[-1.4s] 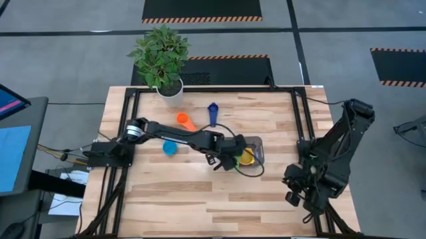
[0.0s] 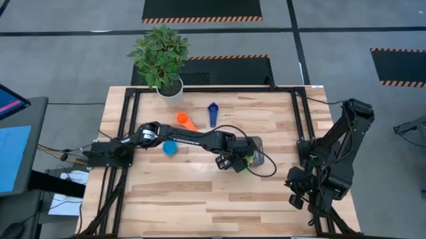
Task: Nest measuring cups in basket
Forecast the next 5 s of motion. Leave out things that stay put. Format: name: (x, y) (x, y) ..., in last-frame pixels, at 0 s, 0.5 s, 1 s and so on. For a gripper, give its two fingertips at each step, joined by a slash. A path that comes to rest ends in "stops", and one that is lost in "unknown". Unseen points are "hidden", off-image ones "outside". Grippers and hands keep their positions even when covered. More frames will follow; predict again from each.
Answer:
robot's left gripper: (242, 157)/(242, 157) (240, 158)/(240, 158) (240, 158)/(239, 158) (241, 155)/(238, 158) (242, 152)/(239, 156) (248, 150)/(245, 154) (255, 156)/(253, 161) (261, 173)/(261, 173) (200, 175)/(200, 175) (175, 172)/(175, 172) (178, 170)/(178, 170)
robot's right gripper: (284, 184)/(285, 181) (285, 185)/(286, 182) (285, 185)/(286, 182) (285, 185)/(286, 182) (285, 185)/(286, 182) (285, 185)/(286, 182) (285, 185)/(286, 182) (283, 183)/(284, 180) (266, 182)/(267, 178) (259, 174)/(261, 171) (247, 170)/(249, 168)

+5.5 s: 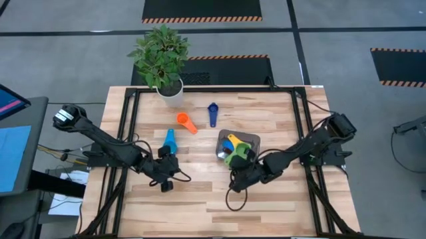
green measuring cup: (239, 153) (239, 153) (238, 150) (238, 149) (237, 147) (237, 144) (237, 143) (238, 143) (243, 152) (255, 168) (258, 172)
gray basket: (238, 147) (238, 147) (238, 146) (237, 145) (237, 144) (238, 141) (238, 141) (239, 141) (244, 149) (255, 163) (257, 166)
yellow measuring cup: (240, 145) (240, 145) (240, 144) (239, 143) (239, 141) (240, 139) (240, 139) (241, 139) (246, 147) (258, 163) (260, 166)
royal blue measuring cup: (236, 147) (236, 147) (236, 146) (235, 145) (235, 143) (236, 140) (236, 140) (237, 140) (241, 148) (252, 164) hidden
robot's right gripper: (228, 169)/(229, 166) (232, 170)/(233, 167) (230, 157)/(231, 154) (229, 169)/(230, 166) (225, 161)/(226, 158) (222, 149)/(223, 146) (237, 152)/(238, 149) (246, 155)/(248, 152) (255, 164)/(256, 161) (270, 182)/(270, 179) (257, 166)/(258, 163)

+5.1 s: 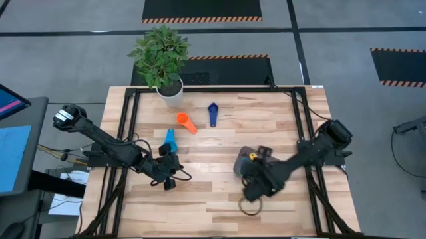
green measuring cup: (258, 172) (256, 174) (254, 177) (251, 180) (250, 180) (250, 180) (250, 180) (250, 180) stops
gray basket: (257, 166) (255, 169) (253, 171) (249, 174) (247, 175) stops
yellow measuring cup: (260, 166) (258, 169) (256, 171) (253, 174) (251, 174) (251, 174) (251, 174) (252, 174) stops
robot's left gripper: (183, 168)/(183, 168) (183, 167)/(183, 167) (184, 167)/(184, 167) (184, 167)/(184, 167) (184, 166)/(184, 166) (184, 165)/(184, 165) (184, 165)/(184, 165) (184, 165)/(184, 165) (184, 165)/(184, 165) (184, 165)/(184, 165) (187, 155)/(187, 155)
robot's right gripper: (251, 164)/(252, 161) (237, 168)/(238, 165) (232, 177)/(233, 174) (227, 187)/(228, 183) (235, 186)/(235, 182) (243, 194)/(243, 190) (245, 188)/(245, 185) (245, 188)/(245, 185) (254, 193)/(254, 190) (256, 195)/(256, 192) (253, 173)/(254, 170)

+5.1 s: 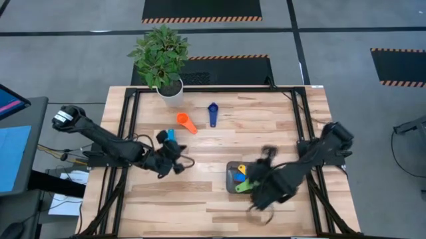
light blue measuring cup: (170, 143) (170, 143) (170, 143) hidden hidden (192, 150) (225, 161) (251, 177) (261, 175) stops
robot's left gripper: (187, 147)/(187, 147) (184, 138)/(184, 138) (168, 141)/(172, 146) (160, 142)/(166, 147) (167, 146)/(172, 150) (180, 151)/(180, 151) (222, 155)/(222, 155) (250, 176)/(250, 176) (258, 171)/(258, 171) (261, 175)/(261, 175) (260, 175)/(260, 176)
robot's right gripper: (254, 162)/(255, 159) (269, 133)/(272, 131) (270, 128)/(273, 126) (270, 130)/(273, 128) (271, 130)/(273, 128) (271, 130)/(273, 128) (279, 131)/(281, 129) (290, 128)/(293, 127) (286, 131)/(287, 130) stops

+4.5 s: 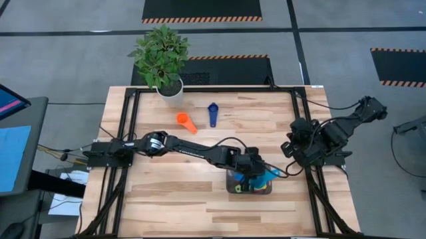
light blue measuring cup: (262, 177) (262, 178) (262, 178) (262, 178) (262, 178) (262, 178) (260, 182) (259, 185) stops
robot's left gripper: (261, 175)/(261, 175) (260, 175)/(260, 176) (258, 169)/(258, 173) (227, 151)/(227, 155) (182, 143)/(182, 144) (182, 147)/(182, 147) (186, 149)/(186, 149) (186, 147)/(186, 147) stops
robot's right gripper: (286, 134)/(287, 133) (286, 134)/(287, 133) (287, 137)/(289, 136) (283, 145)/(284, 145) (280, 150)/(281, 149) (277, 151)/(277, 150) (275, 160)/(275, 159) (274, 198)/(274, 198) (281, 179)/(281, 178) (278, 179)/(279, 179) (276, 181)/(276, 181)

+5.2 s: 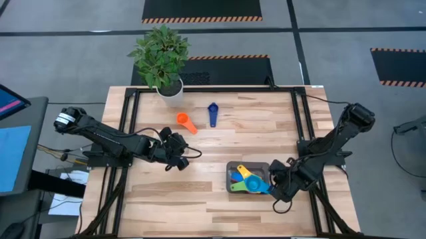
green measuring cup: (248, 185) (248, 185) (248, 185) (248, 185) (247, 184) (246, 183) (246, 183) (246, 183) (244, 176) (244, 175) (245, 170)
light blue measuring cup: (258, 186) (257, 187) (256, 188) (255, 189) (252, 188) (250, 186) (248, 185) (248, 185) (246, 177) (246, 177) (246, 170)
gray basket: (249, 178) (249, 178) (249, 178) (249, 178) (248, 177) (248, 177) (248, 177) (248, 177) (246, 171) (246, 170) (248, 165)
yellow measuring cup: (250, 179) (250, 179) (250, 179) (250, 179) (249, 178) (249, 177) (249, 177) (249, 177) (248, 171) (248, 170) (250, 166)
royal blue measuring cup: (245, 180) (245, 180) (245, 180) (245, 180) (244, 179) (244, 178) (244, 178) (244, 178) (243, 171) (243, 171) (245, 166)
robot's right gripper: (274, 181)/(274, 180) (268, 211)/(268, 210) (261, 201)/(261, 201) (267, 210)/(267, 210) (257, 203)/(257, 203) (248, 207)/(247, 207) (244, 206)/(244, 205) (242, 208)/(242, 207) (235, 188)/(235, 188) (233, 200)/(233, 200) (231, 179)/(231, 179)

